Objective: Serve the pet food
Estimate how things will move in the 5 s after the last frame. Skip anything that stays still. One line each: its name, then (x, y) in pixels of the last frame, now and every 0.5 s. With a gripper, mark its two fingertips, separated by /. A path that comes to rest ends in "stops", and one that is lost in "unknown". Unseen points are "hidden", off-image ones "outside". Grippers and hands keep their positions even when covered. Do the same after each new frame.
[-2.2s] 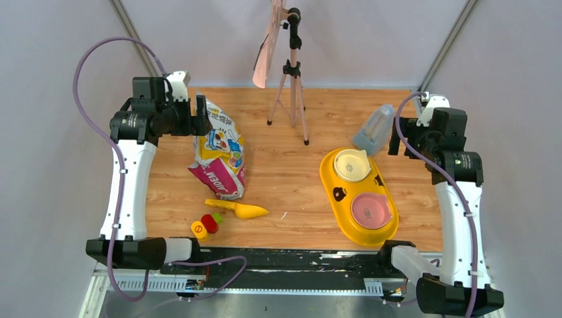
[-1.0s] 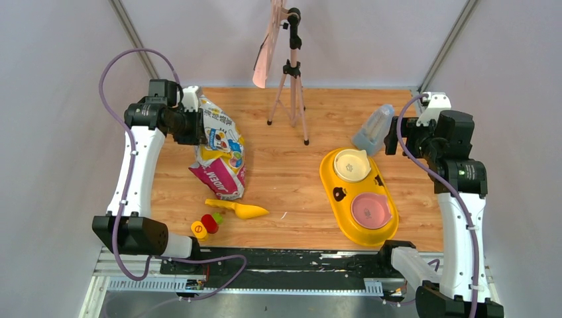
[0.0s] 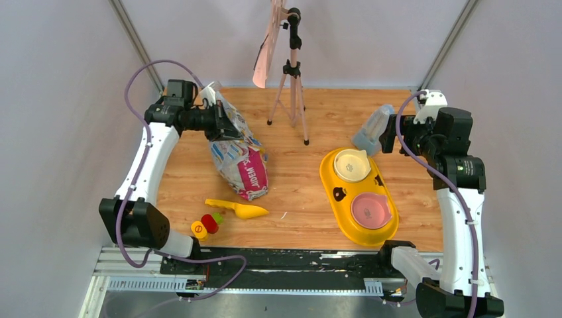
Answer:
colourful pet food bag: (239, 155) (262, 169) (266, 176) stops
yellow scoop: (241, 210) (240, 213) (236, 220) stops
robot's left gripper: (244, 137)/(244, 137) (263, 163)/(263, 163) (258, 179)/(261, 180) (239, 145)/(248, 149) (239, 147)/(248, 149) (251, 153)/(254, 153) (250, 153)/(253, 153) (247, 164)/(249, 164) stops
robot's right gripper: (380, 138)/(410, 137) (375, 136)/(404, 135) (371, 130)/(399, 129) (328, 125)/(348, 117) (272, 137)/(286, 131) (261, 146)/(273, 141) (255, 153)/(264, 151) (253, 150)/(262, 151) (251, 150)/(261, 151) stops

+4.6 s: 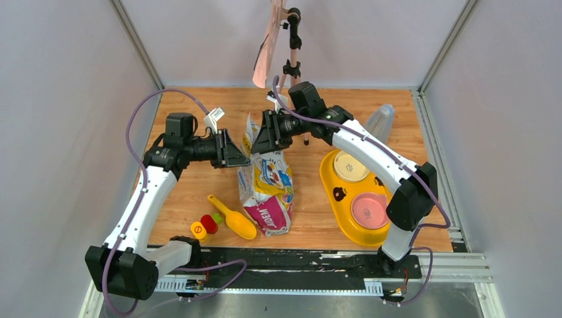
robot's right gripper: (252, 151)/(258, 152) (252, 152)/(258, 152) (251, 155)/(256, 155) (250, 159)/(251, 159) (258, 160)/(258, 160) (258, 158)/(259, 158) (259, 157)/(260, 157) (264, 157)/(264, 157) (273, 154)/(278, 151) (255, 154)/(267, 152) (250, 160)/(258, 161)

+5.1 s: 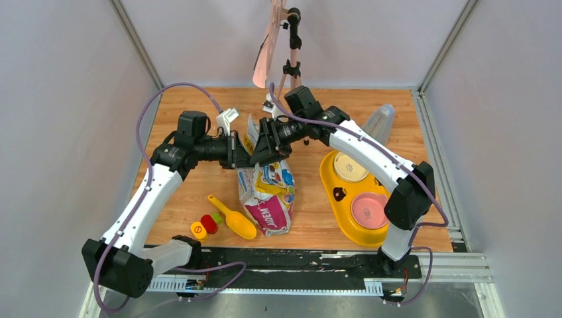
robot's left gripper: (259, 165)/(259, 165) (259, 165)/(259, 165) (259, 165)/(259, 165) (259, 165)/(259, 165) (259, 165)/(259, 165) (259, 166)/(259, 166) (259, 166)/(259, 166) (256, 155)/(257, 155) (259, 156)/(259, 156) (261, 160)/(261, 160) (241, 148)/(245, 150)
robot's right gripper: (250, 162)/(258, 164) (252, 162)/(260, 165) (258, 159)/(262, 161) (253, 149)/(261, 154) (256, 155)/(262, 158) (259, 161)/(262, 163) (261, 161)/(265, 165) (258, 154)/(267, 162) (257, 148)/(264, 153) (256, 150)/(264, 154) (249, 150)/(258, 154)

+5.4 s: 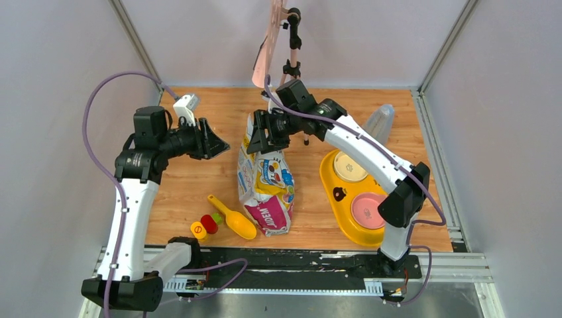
robot's left gripper: (222, 144)/(229, 145) (221, 146)/(229, 147) (221, 148)/(229, 149) (221, 150)/(229, 150) (221, 151)/(229, 151) (222, 151)/(230, 152) (223, 151)/(232, 152) (233, 158)/(237, 158) (247, 165)/(249, 166) stops
robot's right gripper: (249, 151)/(261, 151) (256, 154)/(266, 153) (252, 153)/(262, 153) (257, 155)/(263, 155) (258, 158)/(263, 158) (258, 162)/(260, 162) (257, 164)/(259, 164) (254, 165)/(256, 165) (254, 164)/(256, 164) (251, 163)/(254, 164) (251, 163)/(252, 163)

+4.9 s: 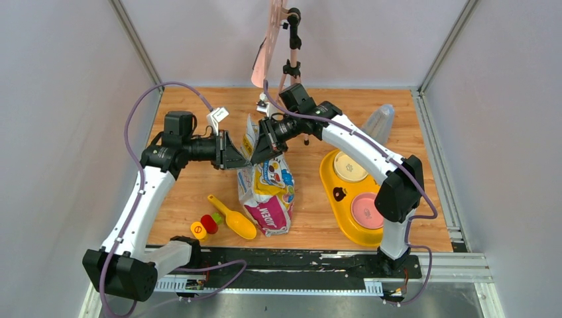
robot's left gripper: (251, 164)/(251, 164) (254, 165)/(254, 165) (251, 164)/(251, 164) (238, 152)/(238, 152) (250, 146)/(262, 150) (258, 153)/(269, 155) (245, 152)/(256, 157) (251, 155)/(257, 157) (253, 162)/(254, 162) (254, 162)/(254, 162) (245, 158)/(245, 158)
robot's right gripper: (251, 163)/(252, 163) (253, 163)/(253, 163) (261, 163)/(261, 163) (277, 156)/(277, 156) (277, 154)/(277, 154) (273, 148)/(274, 148) (270, 149)/(275, 147) (263, 152)/(274, 148) (250, 150)/(267, 143) (253, 150)/(267, 144) (262, 150)/(263, 150)

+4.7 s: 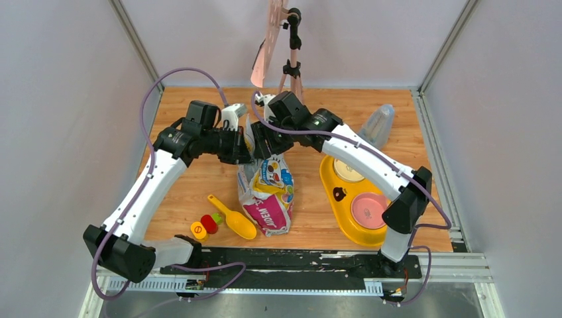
colourful pet food bag: (266, 179) (260, 174) (262, 170) (258, 168) (257, 167) (256, 166) (256, 165) (260, 163) stops
robot's left gripper: (254, 162)/(254, 162) (223, 150)/(223, 150) (228, 143)/(235, 146) (243, 128)/(254, 134) (239, 118)/(249, 126) (233, 111)/(245, 120) (248, 122)/(250, 124) (246, 123)/(246, 123) (198, 100)/(224, 111) (180, 182)/(202, 177) (209, 210)/(220, 204)
robot's right gripper: (256, 156)/(268, 151) (283, 142)/(283, 142) (293, 141)/(294, 141) (282, 138)/(283, 137) (282, 138)/(282, 137) (281, 137)/(282, 136) (281, 137)/(281, 136) (291, 126)/(292, 125) (290, 119)/(303, 109) (309, 127)/(326, 114) (308, 129)/(325, 118)

